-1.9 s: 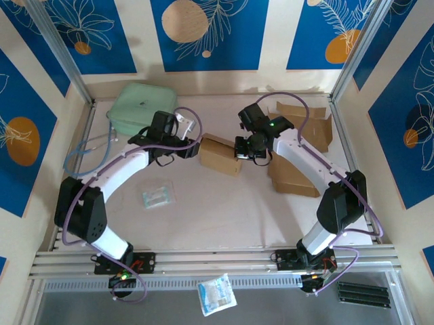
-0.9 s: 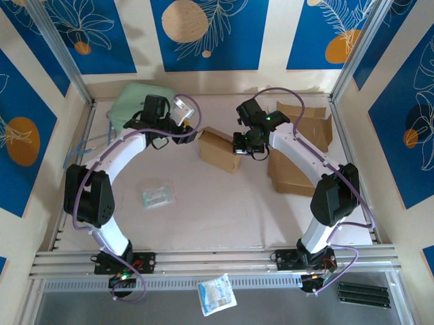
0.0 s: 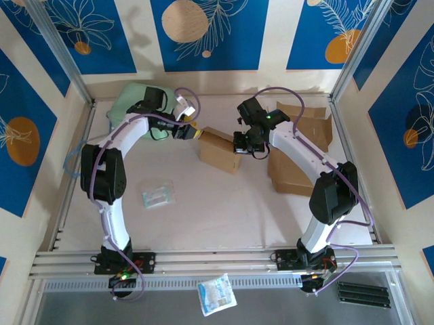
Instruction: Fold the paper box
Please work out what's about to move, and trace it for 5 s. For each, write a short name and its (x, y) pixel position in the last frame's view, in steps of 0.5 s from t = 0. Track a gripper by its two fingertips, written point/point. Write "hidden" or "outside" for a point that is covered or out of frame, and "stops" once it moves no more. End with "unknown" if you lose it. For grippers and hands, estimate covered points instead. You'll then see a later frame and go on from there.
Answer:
robot's left gripper: (197, 125)/(200, 132) (202, 124)/(205, 129) (206, 128)/(206, 129) (206, 131)/(206, 131) (205, 131)/(206, 131) (205, 130)/(205, 130) (204, 131)/(204, 131) (203, 129)/(203, 129) (200, 130)/(200, 130) (202, 130)/(203, 130) (201, 134)/(201, 134)
robot's right gripper: (240, 151)/(240, 151) (239, 151)/(240, 151) (237, 151)/(242, 151) (232, 147)/(246, 149) stops

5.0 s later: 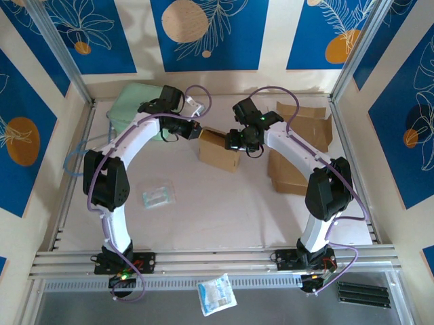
small folded cardboard box: (219, 149) (220, 150) (219, 150) (218, 150) (217, 151) (218, 152) (217, 153) (218, 163) (223, 183) (222, 186) (212, 133)
robot's left gripper: (201, 134)/(201, 134) (197, 132)/(205, 136) (197, 117)/(207, 117) (200, 131)/(206, 130) (199, 133)/(205, 132) (198, 134)/(205, 133) (196, 140)/(204, 139) (200, 150)/(206, 148) (194, 179)/(211, 179) (203, 192)/(215, 193) (196, 137)/(206, 136)
robot's right gripper: (230, 147)/(242, 148) (230, 147)/(242, 148) (230, 147)/(242, 148) (229, 147)/(242, 148) (228, 147)/(243, 148) (234, 136)/(248, 139) (235, 148)/(245, 151) (233, 155)/(240, 156) (238, 180)/(253, 182) (234, 188)/(243, 189) (225, 134)/(232, 136)

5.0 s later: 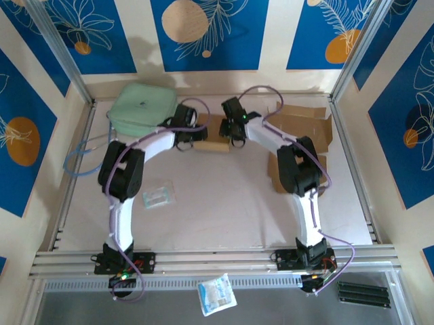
small folded cardboard box: (212, 133) (209, 116) stops
cardboard box blank with flaps: (298, 149) (298, 149) (298, 149) (292, 147) (262, 139) (252, 152) (241, 164) (234, 168) (231, 158) (232, 157) (236, 166)
robot's left gripper: (196, 136)/(206, 135) (188, 121)/(206, 119) (194, 134)/(214, 140) (178, 164)/(200, 169) (161, 152)/(185, 154) (146, 159)/(170, 156) (155, 172)/(175, 166) (179, 166)/(185, 162) (191, 144)/(191, 144) (199, 140)/(199, 140) (199, 144)/(199, 144)
robot's right gripper: (225, 133)/(232, 135) (218, 112)/(234, 114) (255, 115)/(272, 116) (266, 127)/(267, 127) (232, 127)/(233, 126) (200, 184)/(202, 181) (201, 168)/(215, 158) (214, 166)/(231, 161) (220, 141)/(237, 125) (225, 139)/(225, 117) (222, 130)/(221, 123)

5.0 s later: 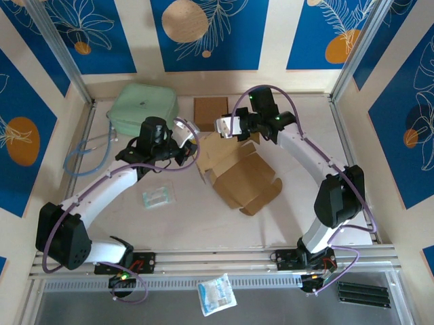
cardboard box blank with flaps: (236, 166) (216, 169) (220, 175) (224, 180) (226, 182) (227, 183) (228, 183) (232, 183) (229, 181) (229, 181) (225, 173)
robot's left gripper: (199, 144)/(199, 144) (197, 134)/(206, 140) (184, 142)/(198, 143) (184, 154)/(193, 151) (198, 161)/(205, 158) (196, 181)/(204, 179) (207, 174)/(212, 173) (215, 178)/(220, 177) (178, 154)/(191, 152) (185, 160)/(195, 160) (188, 147)/(189, 147)
robot's right gripper: (222, 130)/(221, 123) (216, 131)/(216, 131) (220, 138)/(220, 138) (222, 140)/(222, 140) (221, 141)/(221, 141) (223, 140)/(223, 140) (225, 140)/(225, 140) (227, 140)/(227, 140) (229, 138)/(229, 138) (228, 138)/(228, 138) (225, 128)/(225, 128)

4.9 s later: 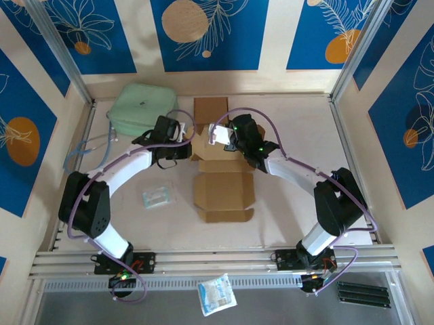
cardboard box blank with flaps: (226, 172) (223, 177) (221, 182) (222, 183) (225, 182) (227, 189) (227, 188) (226, 178) (225, 171) (226, 173) (226, 175)
robot's left gripper: (190, 151)/(191, 151) (191, 156)/(191, 156) (203, 164)/(206, 165) (199, 172)/(203, 173) (200, 174)/(205, 175) (184, 166)/(196, 172) (158, 156)/(171, 159) (181, 156)/(189, 162) (189, 152)/(195, 157) (201, 154)/(207, 160) (203, 154)/(211, 160)
robot's right gripper: (226, 129)/(226, 129) (220, 134)/(220, 134) (223, 140)/(223, 140) (221, 143)/(221, 143) (223, 146)/(223, 146) (225, 149)/(225, 149) (225, 150)/(225, 150) (221, 137)/(221, 137) (221, 138)/(221, 138) stops

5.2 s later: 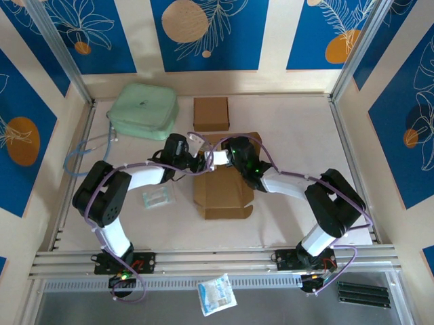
robot's left gripper: (204, 154)/(211, 160) (202, 154)/(208, 157) (202, 149)/(209, 152) (206, 147)/(207, 148) (206, 147)/(207, 148) (205, 146)/(206, 146) (198, 149)/(211, 155) (197, 152)/(210, 159) (185, 148)/(198, 155) (196, 157)/(203, 160) (200, 156)/(205, 159)
robot's right gripper: (224, 141)/(224, 141) (223, 142)/(223, 142) (225, 144)/(225, 144) (224, 144)/(224, 144) (224, 158)/(226, 142) (247, 132)/(267, 126) (239, 144)/(259, 149) (233, 141)/(256, 138) (223, 133)/(238, 129) (220, 139)/(232, 137) (218, 145)/(229, 142)

